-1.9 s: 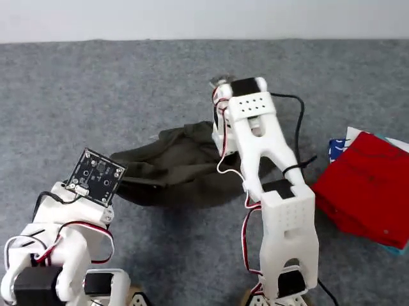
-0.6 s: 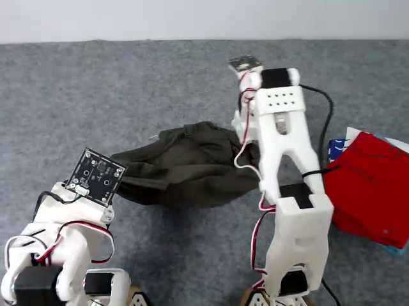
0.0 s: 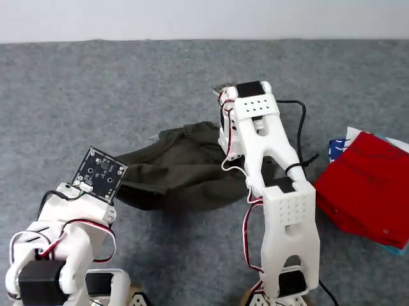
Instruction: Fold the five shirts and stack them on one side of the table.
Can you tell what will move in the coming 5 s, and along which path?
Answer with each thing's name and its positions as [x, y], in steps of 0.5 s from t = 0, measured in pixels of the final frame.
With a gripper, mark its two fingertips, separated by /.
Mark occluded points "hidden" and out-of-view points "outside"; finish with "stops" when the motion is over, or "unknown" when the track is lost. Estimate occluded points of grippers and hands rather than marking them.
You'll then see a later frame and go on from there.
dark olive T-shirt: [193, 168] [202, 162] [208, 157] [195, 167] [186, 175] [185, 177] [184, 175] [184, 172] [169, 157] [166, 134] [172, 126]
left gripper: [106, 172]/[110, 175] [106, 172]/[110, 175] [106, 172]/[110, 175] [76, 172]/[80, 174] [58, 172]/[63, 174] [66, 174]/[70, 175] [62, 168]/[66, 170] [57, 162]/[62, 164] [40, 128]/[45, 130] [10, 77]/[16, 81] [1, 31]/[6, 37]
right gripper: [245, 164]/[250, 161] [262, 145]/[267, 143] [274, 116]/[279, 114] [270, 118]/[285, 111] [253, 143]/[275, 133] [241, 174]/[258, 165] [251, 163]/[262, 155] [260, 151]/[267, 146] [277, 125]/[281, 122] [310, 93]/[315, 90] [323, 73]/[328, 69]

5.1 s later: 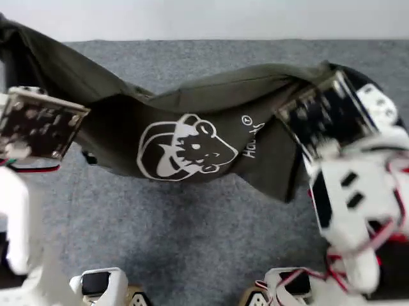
dark olive T-shirt: [173, 125] [183, 160] [171, 158] [173, 153] [180, 153] [183, 155] [185, 159] [185, 173] [186, 183] stops
left gripper: [0, 22]/[5, 28] outside outside [74, 34]/[78, 38] [84, 45]/[88, 48] [100, 63]/[104, 66] [112, 90]/[116, 93] [111, 152]/[114, 155] [110, 208]/[114, 211] [112, 228]/[116, 232] [113, 216]/[121, 225]
right gripper: [325, 69]/[330, 65] [371, 108]/[380, 102] [343, 102]/[350, 98] [310, 84]/[316, 81] [291, 73]/[296, 70] [283, 71]/[288, 69] [279, 79]/[284, 76] [289, 124]/[293, 121] [297, 161]/[301, 158] [297, 167]/[303, 162] [298, 166]/[313, 157]

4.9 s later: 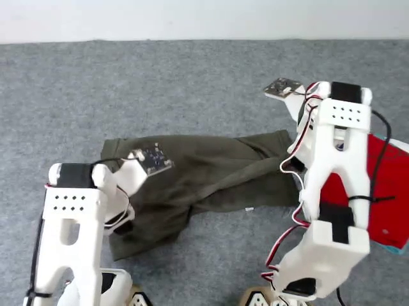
left gripper: [114, 221]/[121, 229] [113, 198]/[121, 208] [116, 180]/[128, 189] [116, 181]/[123, 185] [109, 179]/[115, 182] [118, 205]/[124, 208] [121, 233]/[126, 236] [107, 225]/[112, 229] [74, 219]/[79, 223] [44, 226]/[50, 228] [24, 236]/[30, 237]
right gripper: [296, 167]/[311, 158] [301, 160]/[317, 151] [281, 149]/[299, 144] [286, 149]/[294, 146] [288, 143]/[293, 141] [275, 165]/[280, 162] [275, 189]/[280, 186] [267, 181]/[272, 178] [236, 180]/[241, 176] [221, 178]/[226, 175] [226, 170]/[231, 166]

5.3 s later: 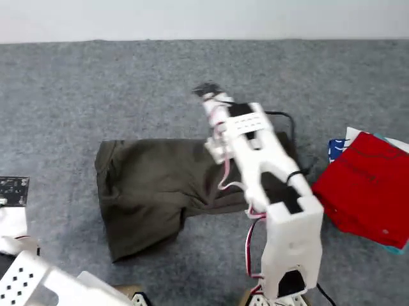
dark olive T-shirt: [187, 184] [192, 180] [193, 178] [194, 177] stops
right gripper: [229, 164]/[234, 161] [240, 154]/[246, 151] [247, 157]/[252, 154] [273, 153]/[278, 150] [279, 146]/[284, 143] [270, 150]/[275, 147] [287, 178]/[292, 175] [273, 183]/[278, 180] [259, 187]/[265, 184] [260, 175]/[265, 172] [243, 194]/[249, 191]

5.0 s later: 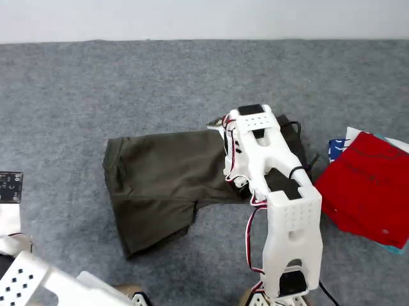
dark olive T-shirt: [196, 176] [196, 176] [196, 176] [196, 176] [196, 175] [201, 171] [208, 164] stops
left gripper: [6, 238]/[12, 239] [6, 238]/[12, 239] [1, 249]/[7, 249] [6, 250]/[12, 250] [10, 251]/[17, 251] [12, 252]/[19, 252] stops
right gripper: [243, 194]/[249, 191] [246, 196]/[251, 193] [208, 204]/[215, 198] [181, 219]/[187, 214] [154, 235]/[158, 231] [146, 219]/[150, 215] [151, 183]/[155, 179] [168, 161]/[175, 154] [135, 191]/[141, 184] [151, 173]/[155, 168] [142, 175]/[146, 170]

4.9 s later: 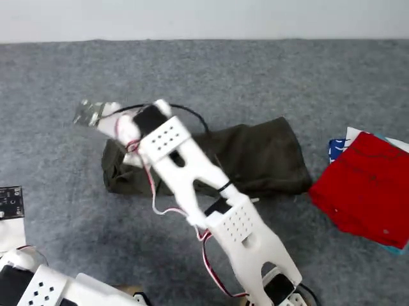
right gripper: [142, 168]/[146, 163] [144, 202]/[148, 198] [144, 162]/[148, 157] [149, 174]/[153, 170] [153, 186]/[157, 182] [158, 198]/[162, 194] [136, 201]/[140, 197] [135, 197]/[139, 193] [162, 181]/[166, 177] [189, 165]/[193, 162] [215, 149]/[220, 146]

